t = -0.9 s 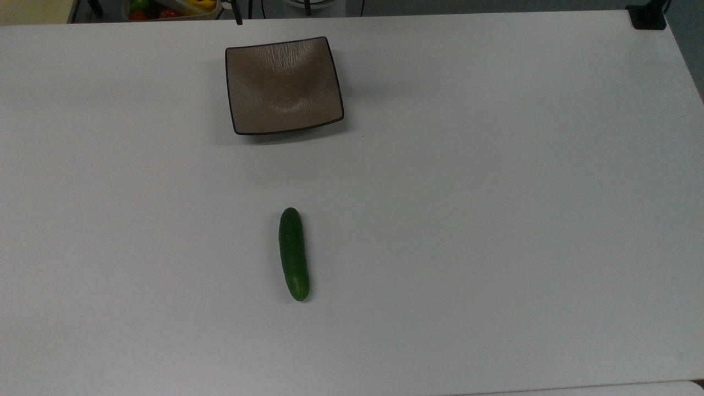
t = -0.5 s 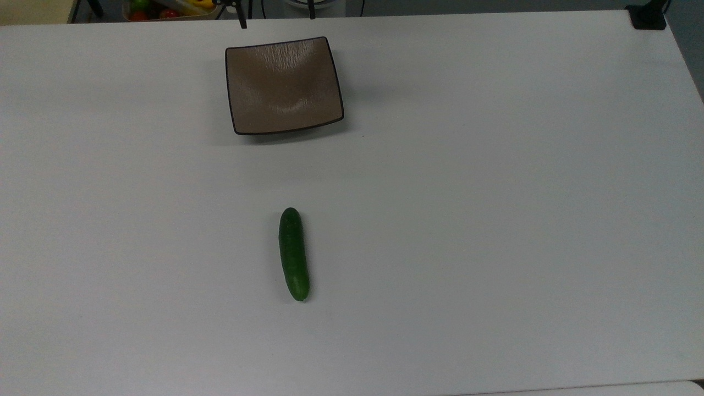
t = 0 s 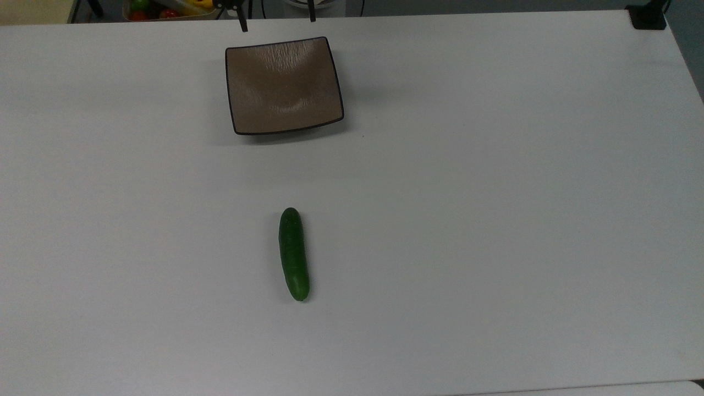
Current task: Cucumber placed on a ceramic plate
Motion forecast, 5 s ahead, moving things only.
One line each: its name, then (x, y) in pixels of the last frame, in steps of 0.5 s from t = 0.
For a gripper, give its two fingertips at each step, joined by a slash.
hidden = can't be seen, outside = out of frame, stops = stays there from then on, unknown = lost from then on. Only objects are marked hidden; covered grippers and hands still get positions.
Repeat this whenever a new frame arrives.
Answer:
green cucumber: (294, 254) (294, 254) (294, 254) (294, 254) (294, 254) (294, 254) (293, 255) (290, 257) (283, 227) (281, 145) (284, 85)
gripper: (248, 27)/(309, 19) (243, 75)/(306, 69) (234, 157)/(297, 158) (257, 211)/(314, 212) (262, 231)/(315, 231) (266, 245)/(317, 244) (276, 250)/(304, 249) (277, 251)/(301, 250) (264, 229)/(290, 229) (259, 131)/(286, 133) (271, 64)/(297, 66)

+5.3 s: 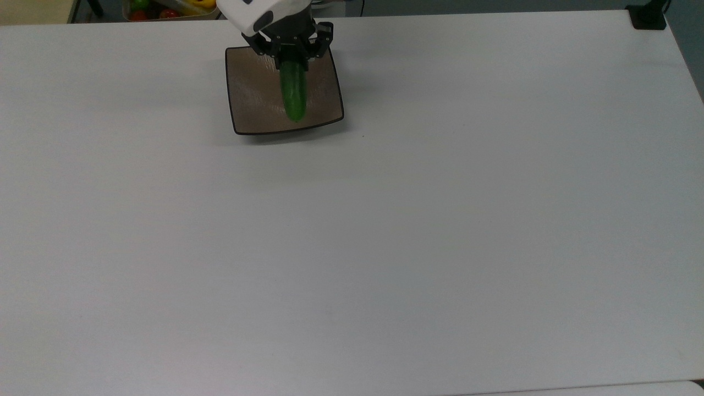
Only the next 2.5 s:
gripper: (281, 65)/(305, 66) (288, 76)/(310, 77) (285, 73)/(314, 74) (271, 49)/(320, 52) (260, 5)/(318, 9) outside

